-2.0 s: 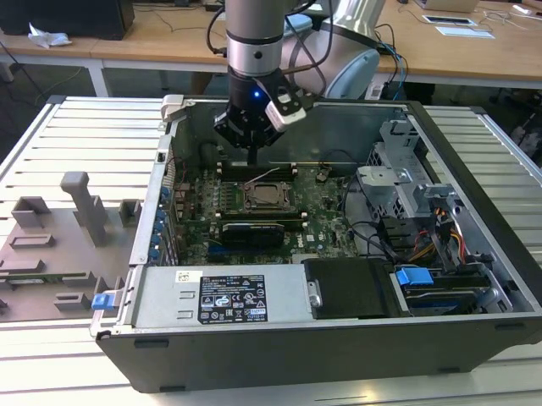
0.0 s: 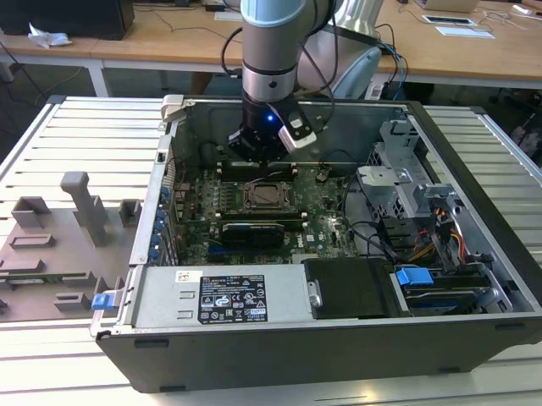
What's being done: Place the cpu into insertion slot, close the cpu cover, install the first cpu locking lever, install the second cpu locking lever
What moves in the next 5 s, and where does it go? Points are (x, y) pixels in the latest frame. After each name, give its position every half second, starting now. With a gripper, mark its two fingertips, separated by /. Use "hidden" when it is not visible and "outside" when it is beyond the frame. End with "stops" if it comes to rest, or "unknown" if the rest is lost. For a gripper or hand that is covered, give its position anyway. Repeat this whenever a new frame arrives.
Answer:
gripper: (263, 175)/(262, 175) (266, 177)/(266, 177) (269, 179)/(269, 179) (272, 181)/(272, 181) (273, 183)/(273, 183) (273, 183)/(273, 183) (274, 182)/(273, 182) (273, 185)/(273, 185) (274, 182)/(273, 182) (274, 180)/(274, 180) (275, 188)/(275, 188)

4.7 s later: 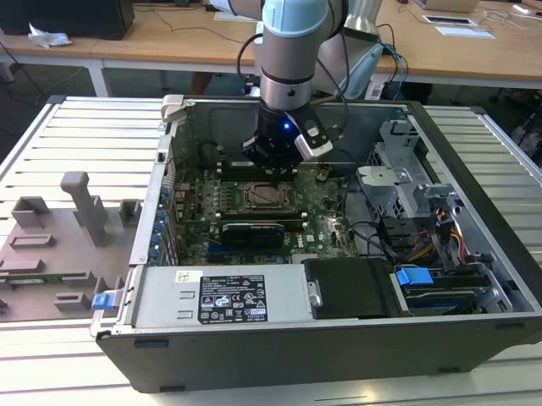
gripper: (275, 183)/(274, 183) (275, 190)/(275, 190) (276, 194)/(275, 194) (276, 189)/(276, 189) (277, 184)/(277, 184) (277, 182)/(277, 182) (278, 177)/(278, 177) (278, 176)/(278, 176) (278, 176)/(278, 176) (278, 177)/(278, 177) (279, 181)/(278, 181)

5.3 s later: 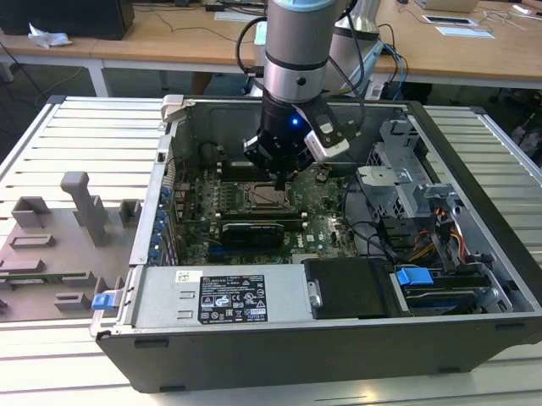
gripper: (280, 188)/(279, 188) (279, 192)/(279, 192) (278, 195)/(277, 195) (273, 201)/(273, 201) (264, 205)/(264, 205) (257, 211)/(256, 211) (249, 211)/(249, 211) (243, 210)/(243, 210) (243, 210)/(242, 210) (245, 204)/(245, 204) (264, 200)/(263, 200)

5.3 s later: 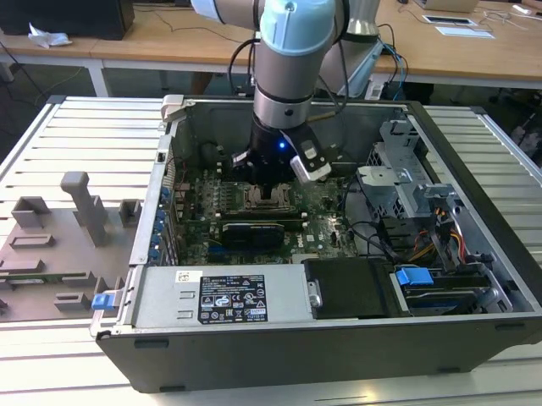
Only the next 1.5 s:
gripper: (266, 196)/(265, 196) (266, 197)/(266, 197) (267, 188)/(267, 188) (268, 181)/(267, 181)

